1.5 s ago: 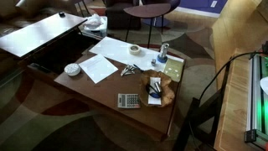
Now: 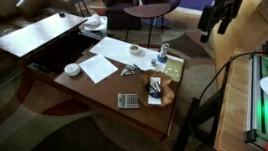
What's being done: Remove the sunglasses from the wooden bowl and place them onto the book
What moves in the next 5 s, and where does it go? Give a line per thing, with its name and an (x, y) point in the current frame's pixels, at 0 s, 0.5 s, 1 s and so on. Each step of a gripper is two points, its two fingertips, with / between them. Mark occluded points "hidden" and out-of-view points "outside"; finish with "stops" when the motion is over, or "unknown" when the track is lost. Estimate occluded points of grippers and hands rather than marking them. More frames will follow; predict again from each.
gripper: (219, 34)/(204, 42) (207, 51)/(194, 58) (190, 67)/(176, 72) (176, 84)/(165, 92) (173, 86)/(163, 94) (168, 82)/(157, 89) (167, 81)/(156, 88) (161, 88)/(153, 96) (156, 92)/(149, 99) (153, 90)/(147, 97) (152, 94)/(150, 96)

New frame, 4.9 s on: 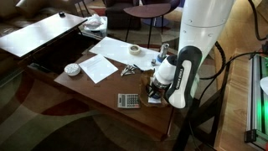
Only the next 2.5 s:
dark sunglasses: (153, 92) (155, 83) (157, 74) (160, 65) (171, 68) (172, 69)
gripper: (152, 94)/(150, 97) (148, 89)/(147, 90) (149, 74)/(148, 75) (161, 66)/(159, 67) (171, 69)/(170, 70) (173, 67)/(168, 68)

